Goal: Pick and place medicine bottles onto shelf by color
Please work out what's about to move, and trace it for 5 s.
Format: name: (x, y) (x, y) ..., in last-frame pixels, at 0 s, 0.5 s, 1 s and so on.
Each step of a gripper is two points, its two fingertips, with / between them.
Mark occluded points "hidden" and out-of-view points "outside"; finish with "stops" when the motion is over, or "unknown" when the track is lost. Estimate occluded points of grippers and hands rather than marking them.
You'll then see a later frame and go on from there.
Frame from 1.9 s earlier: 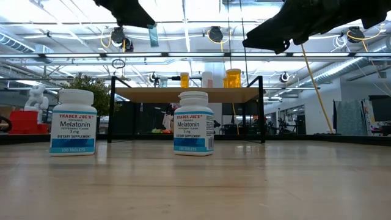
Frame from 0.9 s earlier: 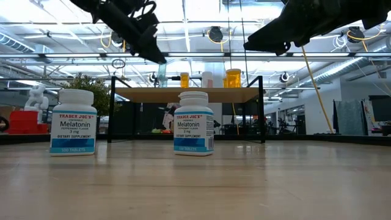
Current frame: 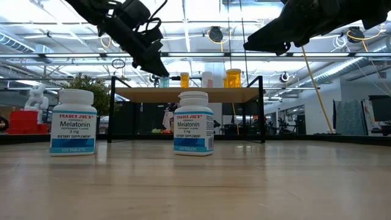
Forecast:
robot's left gripper: (166, 76)/(169, 75) (164, 76)/(167, 76) (162, 78)/(166, 77) (162, 78)/(166, 77) (162, 77)/(167, 77) (160, 67)/(165, 66) (155, 43)/(159, 40) (148, 22)/(149, 15) (142, 21)/(140, 11) (140, 36)/(134, 27) (154, 72)/(148, 69)
robot's right gripper: (248, 42)/(245, 48) (248, 42)/(245, 48) (248, 42)/(245, 48) (248, 42)/(245, 48) (248, 42)/(245, 48) (248, 42)/(245, 48) (248, 43)/(245, 49) (246, 34)/(243, 43) (244, 37)/(241, 44) (241, 31)/(239, 38) (246, 32)/(243, 40)

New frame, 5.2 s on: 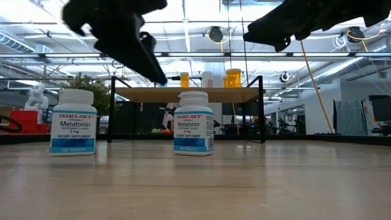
white melatonin bottle: (194, 124) (194, 124) (194, 124) (196, 123) (198, 122) (198, 115) (188, 110) (186, 102) (170, 75) (159, 58) (151, 59)
robot's left gripper: (165, 82)/(158, 80) (184, 106)/(176, 110) (195, 115)/(186, 120) (199, 111)/(192, 113) (199, 112)/(195, 112) (197, 109)/(195, 108) (185, 101)/(186, 100) (184, 95)/(186, 93) (173, 67)/(173, 63) (155, 54)/(156, 50) (152, 56)/(152, 52)
robot's right gripper: (248, 31)/(244, 39) (252, 37)/(248, 45) (252, 37)/(248, 46) (253, 37)/(248, 46) (253, 37)/(248, 46) (253, 38)/(249, 47) (253, 40)/(249, 48) (253, 39)/(249, 48) (253, 38)/(249, 47) stops

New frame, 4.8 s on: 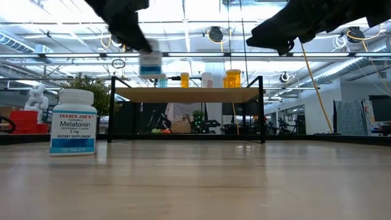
white melatonin bottle: (150, 59) (151, 60) (151, 56) (147, 51) (142, 47) (138, 48) (142, 59) (145, 72) (146, 75) (146, 78) (145, 81)
robot's left gripper: (152, 54)/(152, 51) (152, 57)/(152, 53) (152, 55)/(151, 50) (148, 48)/(148, 44) (143, 43)/(143, 41) (138, 44)/(138, 42) (143, 52)/(143, 51) (146, 70)/(145, 70) (148, 69)/(147, 69) (144, 76)/(143, 75) (146, 81)/(146, 80)

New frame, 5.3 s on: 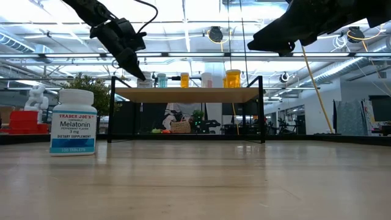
robot's left gripper: (146, 80)/(145, 79) (146, 80)/(145, 79) (149, 78)/(148, 78) (149, 78)/(148, 78) (149, 71)/(148, 70) (146, 45)/(146, 45) (136, 34)/(131, 29) (124, 52)/(117, 49) (109, 48)/(101, 43) (87, 60)/(76, 49) (83, 75)/(72, 72)

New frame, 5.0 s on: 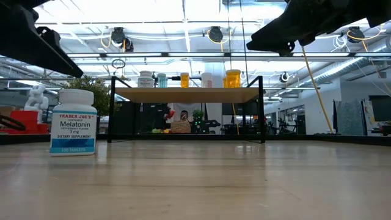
white melatonin bottle: (74, 123) (74, 123) (74, 123) (75, 123) (76, 121) (72, 106) (86, 74) (100, 43) (114, 22) (124, 21) (131, 25)
robot's left gripper: (83, 75)/(72, 72) (82, 88)/(71, 83) (85, 100)/(78, 97) (86, 100)/(84, 97) (88, 102)/(83, 101) (88, 84)/(78, 80) (100, 45)/(85, 36) (110, 12)/outside (123, 13)/(113, 3) (127, 4)/outside (133, 5)/outside

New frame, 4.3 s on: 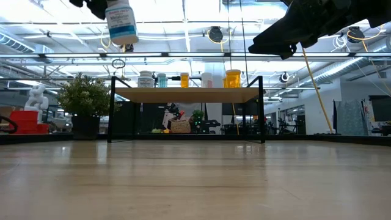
white melatonin bottle: (122, 19) (128, 24) (135, 28) (141, 33) (144, 46) (143, 55) (144, 66) (147, 73) (148, 76) stops
robot's left gripper: (127, 9)/outside (130, 0)/outside (139, 18)/(135, 12) (145, 23)/(141, 18) (148, 37)/(145, 33) (148, 46)/(144, 42) (150, 58)/(146, 54) (148, 60)/(144, 56) (153, 63)/(152, 61) (154, 65)/(156, 63) (149, 69)/(151, 68)
robot's right gripper: (254, 44)/(250, 51) (254, 44)/(250, 51) (254, 45)/(250, 52) (255, 46)/(251, 53) (256, 45)/(251, 52) (256, 46)/(251, 53) (257, 49)/(252, 55) (259, 49)/(253, 56) (259, 50)/(253, 57) (261, 53)/(255, 59) (261, 53)/(255, 59)

